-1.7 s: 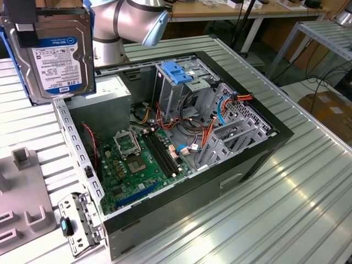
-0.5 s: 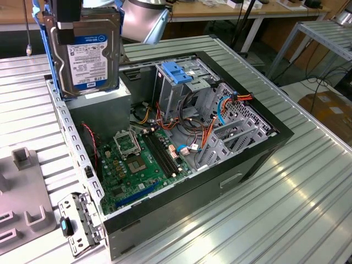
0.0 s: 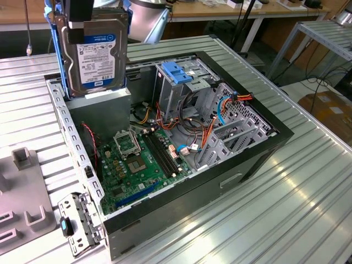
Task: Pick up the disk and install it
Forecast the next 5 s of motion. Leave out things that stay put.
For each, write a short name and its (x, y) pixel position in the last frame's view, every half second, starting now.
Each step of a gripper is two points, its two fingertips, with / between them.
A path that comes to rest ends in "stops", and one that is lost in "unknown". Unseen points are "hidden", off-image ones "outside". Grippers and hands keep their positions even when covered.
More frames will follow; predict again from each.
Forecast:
hard disk in blue caddy: (92, 53) (105, 51) (116, 50) (128, 49) (133, 48) (135, 48) (135, 48) (136, 49) (138, 52) (139, 53) (140, 54)
gripper: (75, 34)/(81, 45) (89, 33)/(96, 43) (99, 32)/(106, 42) (112, 31)/(119, 40) (118, 31)/(125, 40) (118, 31)/(125, 40) (118, 31)/(125, 40) (118, 31)/(125, 40) (121, 34)/(128, 44) (122, 35)/(129, 45) (123, 36)/(130, 46)

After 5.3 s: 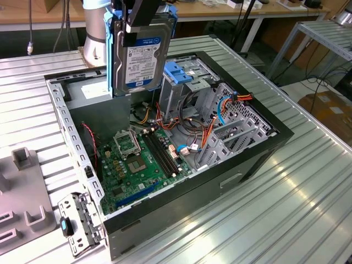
hard disk in blue caddy: (140, 55) (141, 56) (143, 58) (144, 59) (145, 61) (146, 62) (147, 64) (148, 65) (149, 67) (150, 68) (151, 69)
gripper: (123, 37)/(130, 47) (124, 38)/(131, 48) (125, 40)/(133, 49) (127, 41)/(134, 51) (128, 43)/(136, 53) (129, 44)/(137, 54) (130, 46)/(138, 56) (131, 47)/(139, 57) (133, 49)/(140, 59) (134, 50)/(141, 61) (135, 51)/(143, 62)

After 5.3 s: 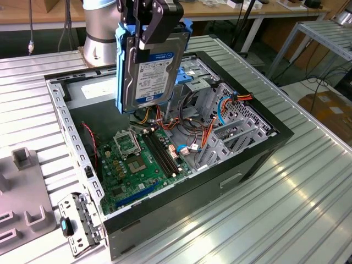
hard disk in blue caddy: (152, 70) (152, 71) (152, 71) (152, 71) (153, 71) (153, 72) (154, 73) (155, 75) (156, 76) (157, 77) (158, 79)
gripper: (135, 52)/(143, 63) (135, 52)/(143, 63) (135, 52)/(143, 63) (136, 53)/(144, 64) (136, 53)/(144, 64) (137, 54)/(145, 65) (138, 56)/(146, 67) (139, 56)/(147, 67) (139, 57)/(148, 68) stops

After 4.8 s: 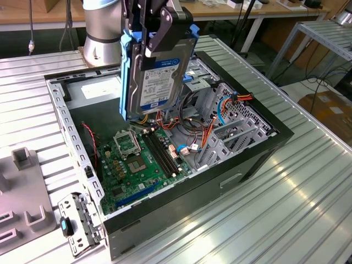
hard disk in blue caddy: (157, 78) (159, 80) (161, 82) (163, 84) (167, 83) (171, 83) (174, 82) (174, 82) (175, 83) (177, 85) (185, 88)
gripper: (140, 58)/(149, 70) (142, 60)/(150, 72) (145, 64)/(154, 76) (146, 65)/(155, 77) (151, 65)/(160, 76) (157, 64)/(166, 75) (158, 64)/(167, 75) (158, 64)/(167, 75) (158, 64)/(167, 75) (161, 67)/(170, 78) (169, 71)/(179, 82)

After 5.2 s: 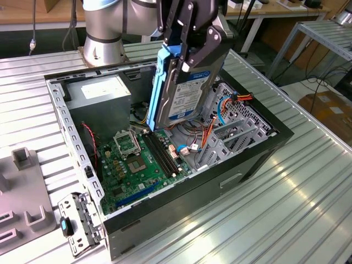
hard disk in blue caddy: (188, 89) (194, 88) (201, 86) (207, 85) (212, 84) (212, 84) (213, 84) (214, 85) (215, 87) (217, 87) (222, 90)
gripper: (174, 70)/(184, 82) (187, 68)/(197, 79) (197, 66)/(207, 77) (201, 67)/(211, 77) (201, 67)/(211, 77) (201, 66)/(211, 77) (201, 66)/(211, 77) (202, 67)/(212, 78) (204, 70)/(214, 80) (207, 69)/(217, 80) (209, 70)/(220, 81)

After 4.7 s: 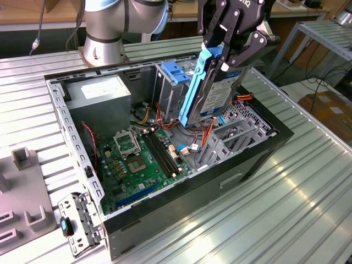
hard disk in blue caddy: (218, 86) (224, 92) (231, 94) (240, 94) (243, 95) (247, 95) (250, 96) (254, 97) stops
gripper: (208, 69)/(218, 79) (212, 73)/(222, 84) (221, 77)/(231, 88) (229, 77)/(239, 87) (236, 76)/(247, 87) (241, 76)/(252, 86) (243, 78)/(254, 88) (245, 81)/(255, 91) stops

